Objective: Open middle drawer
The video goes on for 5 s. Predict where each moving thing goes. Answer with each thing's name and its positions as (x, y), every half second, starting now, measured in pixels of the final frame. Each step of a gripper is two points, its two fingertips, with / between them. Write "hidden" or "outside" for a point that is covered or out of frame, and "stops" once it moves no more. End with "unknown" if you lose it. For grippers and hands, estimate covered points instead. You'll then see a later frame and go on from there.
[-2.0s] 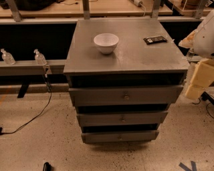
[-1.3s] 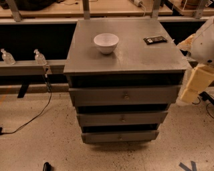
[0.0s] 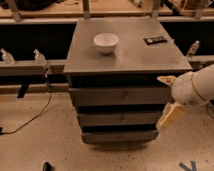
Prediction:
robot gripper: (157, 78)/(158, 128) (169, 82)/(164, 126) (170, 90)/(166, 130) (168, 92)/(164, 131) (162, 99)/(158, 136) (157, 108)/(155, 143) (153, 112)/(152, 146) (149, 110)/(146, 143) (144, 107)/(143, 138) (140, 106)/(140, 132) (139, 107)/(138, 128)

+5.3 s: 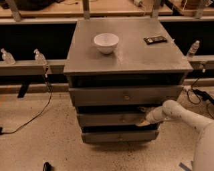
grey drawer with round knob: (122, 117) (123, 119) (123, 120) (123, 120) (123, 120) (123, 120) (123, 120) (123, 120) (123, 121) stops
robot gripper: (137, 108)/(136, 125) (140, 112)/(139, 132) (144, 118)/(144, 138) (145, 118)/(145, 138) (146, 118)/(145, 138) (141, 113)/(140, 133) (136, 111)/(136, 129) (136, 112)/(136, 131) (139, 119)/(140, 138) (144, 127)/(145, 146) (143, 125)/(144, 144)

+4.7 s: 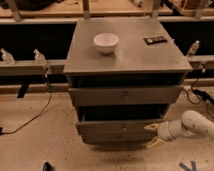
robot gripper: (144, 128)/(146, 147) (142, 122)/(143, 141) (139, 114)/(140, 132) (136, 113)/(136, 130) (135, 116)/(135, 131) (138, 120)/(139, 135) (142, 127)/(143, 140) (144, 128)/(145, 140) (143, 122)/(143, 134) (141, 117)/(141, 128) (138, 114)/(138, 123)

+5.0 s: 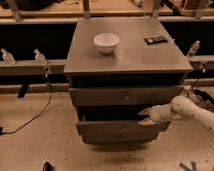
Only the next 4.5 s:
grey drawer with round knob: (123, 123) (123, 123) (123, 123) (124, 124) (124, 126) (124, 128) (125, 129) (125, 130) stops
robot gripper: (138, 114)/(138, 123) (137, 115)/(139, 129) (136, 117)/(140, 136) (138, 121)/(143, 141) (140, 126)/(145, 145) (142, 130)/(149, 149) (147, 133)/(154, 153) (150, 134)/(155, 156) (150, 136)/(155, 157) (151, 122)/(153, 142)

